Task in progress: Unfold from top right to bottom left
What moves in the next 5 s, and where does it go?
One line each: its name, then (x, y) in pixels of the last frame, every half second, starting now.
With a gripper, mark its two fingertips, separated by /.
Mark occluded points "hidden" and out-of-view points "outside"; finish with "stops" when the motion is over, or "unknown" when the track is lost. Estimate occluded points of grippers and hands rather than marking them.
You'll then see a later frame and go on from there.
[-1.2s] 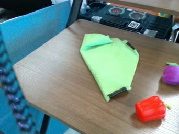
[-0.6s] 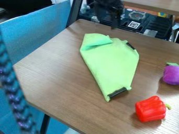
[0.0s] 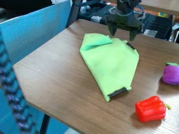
green cloth: (110, 62) (110, 62) (110, 62) (110, 62) (110, 62) (109, 62) (109, 61) (108, 61) (106, 63) (104, 61) (99, 60)
black robot gripper: (113, 36)/(131, 41) (116, 41)/(134, 44) (120, 44)/(137, 47) (123, 46)/(137, 49) (126, 48)/(136, 50) (130, 49)/(133, 50) (126, 44)/(129, 45) (118, 39)/(121, 39) (97, 40)/(100, 40) (78, 37)/(82, 37) (66, 37)/(70, 37)

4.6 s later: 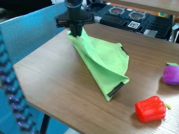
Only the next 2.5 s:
green cloth: (103, 61) (98, 60) (92, 62) (85, 65) (80, 67) (76, 69)
black robot gripper: (75, 37)/(79, 36) (64, 37)/(68, 37) (52, 39)/(57, 38) (39, 39)/(45, 39) (28, 38)/(40, 38) (20, 36)/(35, 37)

